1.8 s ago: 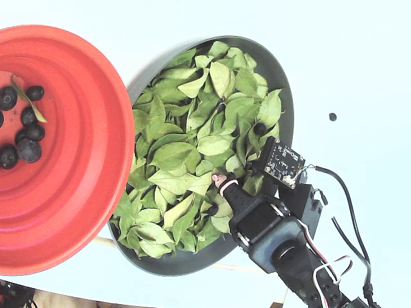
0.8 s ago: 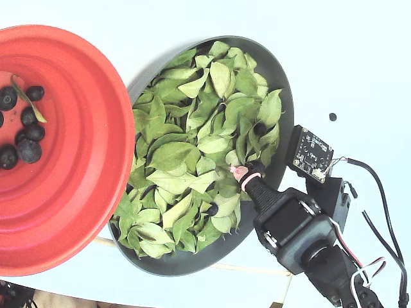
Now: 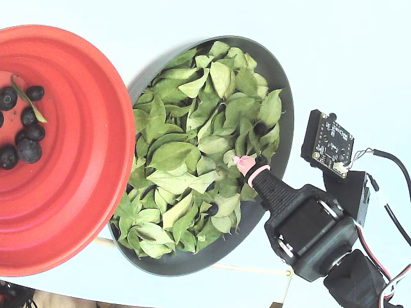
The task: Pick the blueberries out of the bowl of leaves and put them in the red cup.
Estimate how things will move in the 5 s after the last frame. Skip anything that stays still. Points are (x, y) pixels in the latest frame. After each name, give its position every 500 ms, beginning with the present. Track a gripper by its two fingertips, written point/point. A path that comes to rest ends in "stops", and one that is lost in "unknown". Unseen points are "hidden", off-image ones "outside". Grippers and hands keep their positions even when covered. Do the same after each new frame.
small dark blueberry: hidden hidden hidden hidden hidden hidden (18, 117) (13, 108) stops
gripper: (251, 171)/(248, 168) (248, 164)/(245, 161) (244, 158)/(241, 155) (224, 161)/(221, 159) (175, 178)/(170, 176) (135, 193)/(129, 191) (130, 192)/(109, 186) (190, 189)/(178, 182) (221, 189)/(213, 181) (242, 199)/(235, 192) (269, 208)/(264, 202)

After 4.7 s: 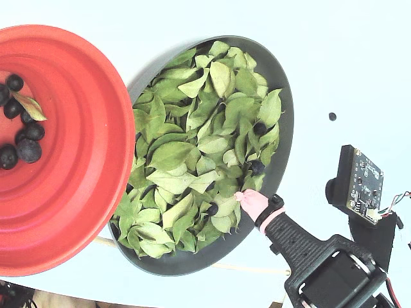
gripper: (254, 203)/(248, 196) (277, 209)/(272, 203) (280, 217)/(276, 211) (272, 232)/(267, 226) (254, 242)/(248, 236) (236, 238)/(231, 232) (230, 228)/(225, 221) (223, 219)/(218, 213) (218, 215)/(214, 209) (216, 215)/(211, 209) (208, 217)/(204, 212)

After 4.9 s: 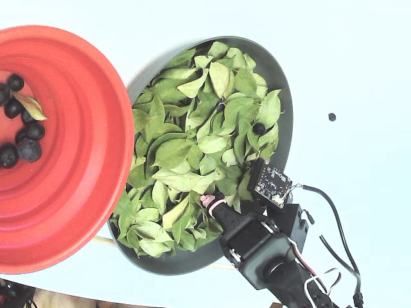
gripper: (209, 217)/(205, 211) (200, 223)/(198, 220) (207, 221)/(206, 218) (210, 224)/(208, 222) (217, 224)/(216, 222) (218, 226)/(217, 225) (231, 220)/(229, 218) (237, 212)/(235, 210) (234, 205)/(232, 203) (232, 199)/(230, 198) (222, 197)/(220, 196)

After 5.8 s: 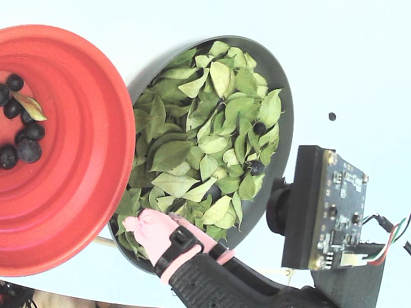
gripper: (173, 212)/(170, 212) (117, 211)/(112, 211) (104, 196)/(86, 192) (147, 187)/(133, 181) (194, 184)/(184, 178) (224, 189)/(216, 183) (276, 178)/(271, 171) (275, 188)/(270, 181) (281, 192)/(277, 185) (280, 197)/(275, 191) (277, 191)/(272, 184)

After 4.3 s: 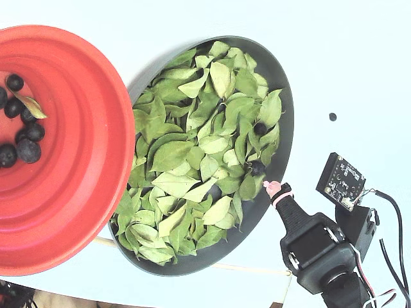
small green leaf: (247, 187) (247, 187) (248, 187) (249, 186) (250, 185) (250, 183) (251, 181) (249, 184) (249, 184) (259, 191) (261, 196)
gripper: (282, 194)/(278, 188) (279, 194)/(274, 188) (273, 187)/(268, 181) (267, 179)/(263, 173) (262, 175)/(258, 169) (261, 173)/(256, 165) (258, 173)/(255, 169) (254, 175)/(252, 172) (255, 174)/(253, 171) (264, 171)/(262, 168) (266, 170)/(263, 167)

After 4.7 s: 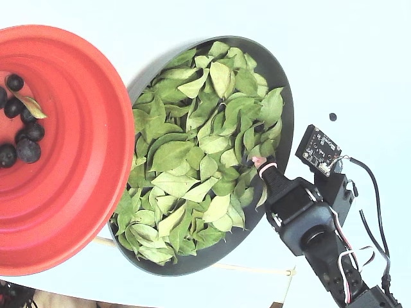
large dusty blueberry: hidden hidden hidden hidden hidden hidden hidden (180, 213) (140, 217) (110, 200) (10, 131)
small green leaf: (263, 194) (260, 197) (257, 199) (255, 202) (250, 210) (240, 227) (220, 247) (200, 261) hidden hidden (7, 174)
gripper: (267, 170)/(265, 167) (265, 169)/(263, 165) (262, 168)/(260, 165) (260, 168)/(257, 164) (253, 171)/(251, 167) (245, 178)/(242, 175) (226, 187)/(222, 184) (185, 206)/(180, 204) (154, 212)/(148, 211) (122, 193)/(115, 191) (113, 191)/(92, 186)

